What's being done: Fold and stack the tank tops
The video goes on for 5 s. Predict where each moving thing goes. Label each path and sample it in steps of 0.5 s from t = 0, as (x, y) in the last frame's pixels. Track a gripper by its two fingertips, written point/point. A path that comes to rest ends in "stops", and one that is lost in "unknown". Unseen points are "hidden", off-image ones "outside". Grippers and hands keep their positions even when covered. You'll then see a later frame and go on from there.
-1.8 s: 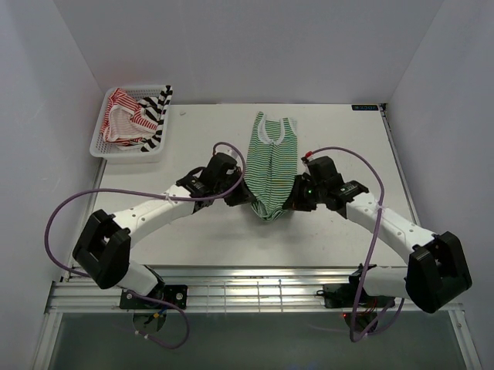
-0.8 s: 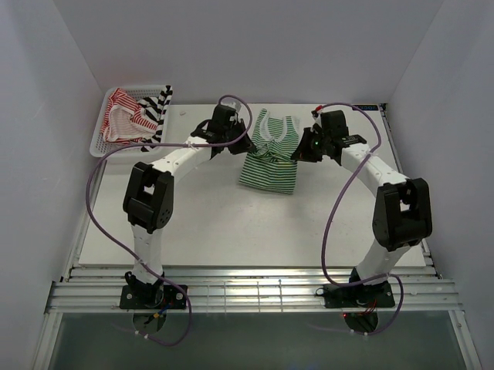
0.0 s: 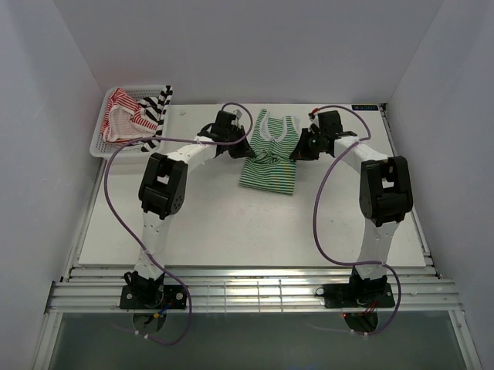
left gripper: (255, 155)/(254, 157) (261, 149)/(248, 154) (258, 147)/(233, 156) (242, 158)/(216, 169) (236, 162)/(209, 174) (240, 170)/(217, 180) (246, 179)/(228, 187) (247, 184)/(240, 189) (246, 186)/(244, 188) (246, 187)/(244, 189) (245, 194)/(243, 197)
right gripper: (289, 157)/(291, 160) (285, 153)/(297, 158) (274, 154)/(292, 157) (254, 160)/(273, 160) (247, 153)/(265, 153) (264, 151)/(284, 153) (283, 157)/(304, 162) (286, 189)/(305, 195) (282, 192)/(300, 199) (286, 193)/(294, 197) (289, 199)/(291, 202)

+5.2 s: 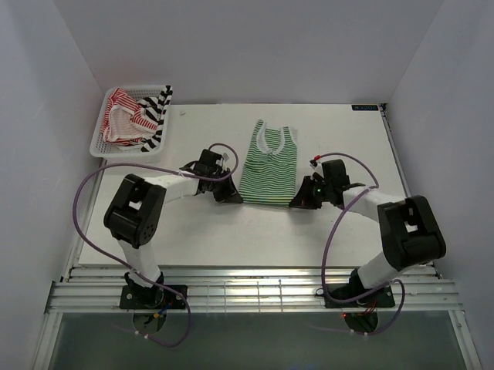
green-and-white striped tank top: (269, 166) (269, 176) (271, 177) (273, 176) (274, 173) (273, 171) stops
left gripper: (243, 200)/(242, 203) (243, 194)/(242, 196) (244, 179)/(243, 181) (248, 166)/(246, 168) (250, 156)/(249, 158) (250, 152)/(249, 154) (252, 147)/(239, 153) (258, 151)/(237, 160) (268, 166)/(246, 175) (268, 171)/(247, 180) (249, 157)/(221, 166)
right gripper: (289, 204)/(291, 207) (296, 203)/(297, 205) (299, 186)/(301, 188) (300, 172)/(302, 175) (298, 162)/(300, 164) (296, 157)/(297, 159) (294, 152)/(302, 157) (287, 147)/(301, 154) (277, 146)/(291, 154) (273, 144)/(288, 152) (287, 151)/(306, 156)

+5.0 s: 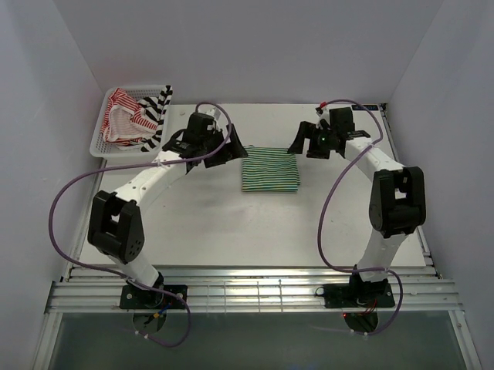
green-and-white striped tank top: (271, 170) (271, 170) (277, 165) (299, 150) (331, 130) (347, 125) stops
red-and-white striped tank top: (125, 119) (125, 119) (125, 119) (125, 119) (125, 119) (125, 119) (125, 119) (125, 119) (125, 119) (126, 119) (122, 95)
left gripper: (248, 156)/(219, 165) (220, 168)/(193, 181) (213, 168)/(186, 183) (211, 162)/(184, 177) (211, 153)/(183, 166) (211, 150)/(184, 164) (209, 139)/(180, 151) (180, 132)/(154, 144) (146, 127)/(125, 140) (136, 128)/(125, 136) (123, 102)/(120, 106)
right gripper: (288, 152)/(307, 156) (290, 168)/(303, 172) (297, 165)/(301, 167) (319, 149)/(321, 151) (350, 130)/(352, 133) (365, 125)/(367, 128) (360, 123)/(371, 122) (338, 130)/(353, 129) (315, 144)/(330, 143) (310, 150)/(325, 149) (310, 151)/(326, 150)

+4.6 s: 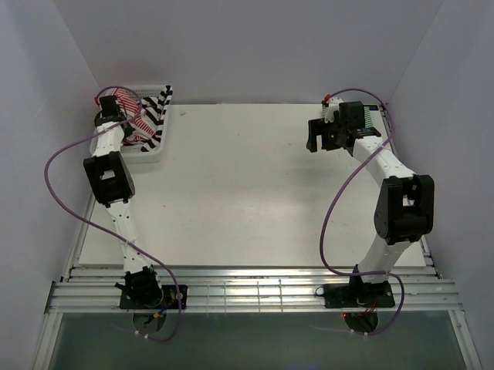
red-and-white striped tank top: (127, 118) (121, 87) (172, 74) (249, 126) (275, 173) (275, 173) (275, 173) (273, 176) (268, 177) (267, 180) (270, 174)
left gripper: (133, 130)/(129, 134) (119, 92)/(116, 96) (163, 76)/(160, 80) (214, 128)/(201, 137) (239, 188)/(216, 198) (243, 186)/(230, 193) (240, 185)/(236, 188) (239, 190)/(236, 192) (226, 181)/(224, 184) (197, 166)/(196, 169) (168, 152)/(167, 156)
right gripper: (310, 151)/(325, 150) (310, 151)/(327, 150) (313, 155)/(331, 156) (317, 173)/(337, 176) (310, 193)/(330, 196) (274, 201)/(292, 200) (254, 201)/(269, 201) (258, 198)/(266, 200) (286, 181)/(289, 184) (328, 167)/(330, 170) (357, 162)/(359, 165)

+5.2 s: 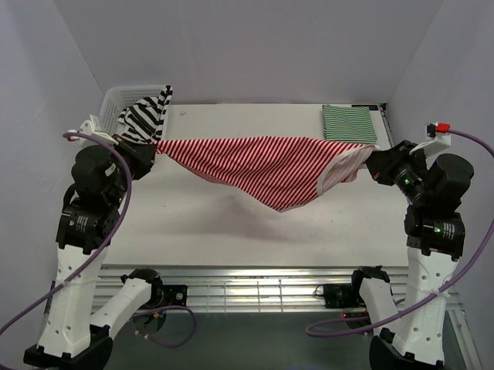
red-and-white striped tank top: (272, 166) (268, 198) (269, 201) (269, 201) (269, 201) (269, 201) (267, 199) (263, 184) (260, 160) (251, 139) (262, 105)
left gripper: (157, 146)/(155, 150) (197, 165)/(184, 176) (201, 164)/(177, 183) (203, 173)/(183, 190) (201, 177)/(193, 185) (199, 178)/(196, 182) (195, 173)/(193, 177) (187, 146)/(185, 149) (174, 110)/(172, 114) (168, 82)/(166, 86) (184, 77)/(180, 82)
right gripper: (365, 158)/(367, 162) (347, 170)/(351, 175) (329, 173)/(345, 178) (304, 211)/(320, 213) (301, 213)/(317, 216) (302, 214)/(313, 217) (308, 210)/(311, 212) (317, 177)/(320, 181) (330, 145)/(333, 149) (332, 121)/(334, 125) (334, 89)/(338, 93)

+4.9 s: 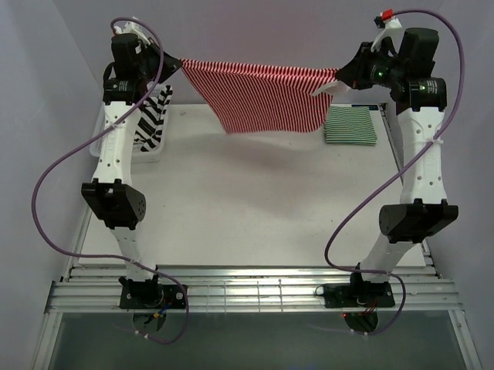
red-and-white striped tank top: (262, 96) (261, 159) (252, 183) (250, 186) (251, 179) stops
left gripper: (182, 62)/(181, 65) (194, 170)/(177, 186) (202, 166)/(178, 185) (207, 167)/(187, 184) (209, 162)/(189, 178) (197, 187)/(174, 207) (190, 211)/(170, 230) (189, 215)/(176, 228) (188, 219)/(182, 226) (188, 219)/(185, 222) (188, 220)/(185, 223)
right gripper: (335, 74)/(337, 78) (329, 180)/(344, 182) (314, 189)/(333, 188) (301, 189)/(321, 191) (301, 181)/(322, 183) (302, 198)/(322, 198) (301, 217)/(320, 216) (298, 220)/(316, 219) (293, 225)/(310, 222) (288, 230)/(303, 227) (293, 226)/(300, 226)

